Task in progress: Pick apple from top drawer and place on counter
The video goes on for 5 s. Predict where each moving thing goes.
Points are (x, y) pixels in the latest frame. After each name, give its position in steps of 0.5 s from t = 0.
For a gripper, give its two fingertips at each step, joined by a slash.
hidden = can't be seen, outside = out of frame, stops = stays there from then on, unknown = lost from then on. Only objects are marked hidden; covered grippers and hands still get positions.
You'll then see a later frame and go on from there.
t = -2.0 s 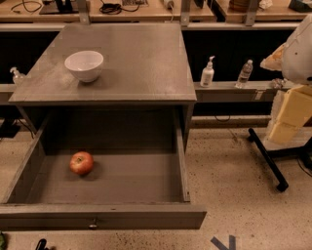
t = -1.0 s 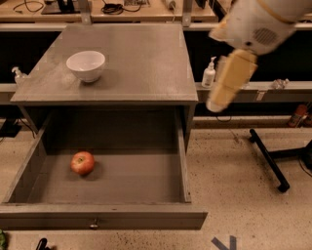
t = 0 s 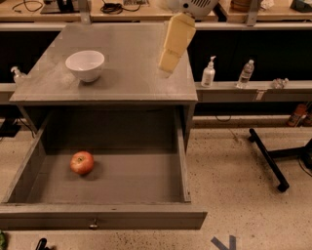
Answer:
robot gripper: (165, 74)/(157, 1) (159, 93)/(149, 19) (146, 110)/(136, 37) (138, 120)/(128, 51) (126, 129)/(118, 66) (117, 138)/(110, 80) (114, 145)/(105, 93) (112, 145)/(102, 92) (105, 145)/(85, 92) (108, 150)/(87, 98) (110, 163)/(85, 115)

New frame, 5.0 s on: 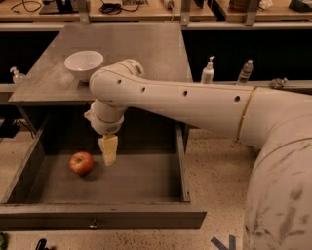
robot gripper: (110, 163)/(85, 115) (107, 165)/(82, 118) (101, 168)/(75, 124) (98, 171)/(70, 131) (94, 174)/(65, 138) (91, 175)/(64, 146) (88, 174)/(70, 155) stops

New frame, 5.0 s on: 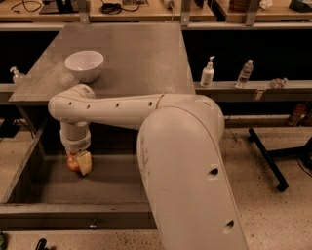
red apple: (79, 161) (79, 163) (78, 166) hidden hidden hidden (97, 144) (105, 118) (111, 108) (116, 106) (123, 102)
robot gripper: (86, 173)/(69, 155) (86, 176)/(69, 157) (86, 178)/(69, 159) (84, 182)/(67, 160) (82, 186)/(66, 162) (86, 181)/(71, 156) (106, 160)/(93, 135) (112, 135)/(100, 107) (118, 125)/(105, 96) (122, 122)/(110, 94) (130, 116)/(116, 90)

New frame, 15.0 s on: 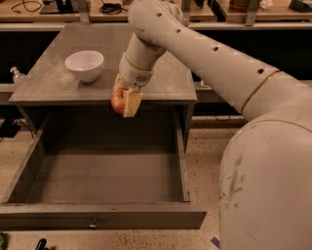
red apple: (123, 102) (123, 102) (123, 102) (123, 102) (123, 102) (119, 99) (106, 94) (98, 85) (106, 85) (117, 87) (126, 87)
robot gripper: (128, 116)/(116, 90) (128, 116)/(116, 90) (128, 116)/(116, 90) (128, 116)/(116, 90) (128, 116)/(116, 90) (126, 113)/(114, 87) (120, 106)/(108, 80) (114, 97)/(100, 71) (122, 96)/(109, 70) (132, 97)/(121, 73) (138, 97)/(129, 73)

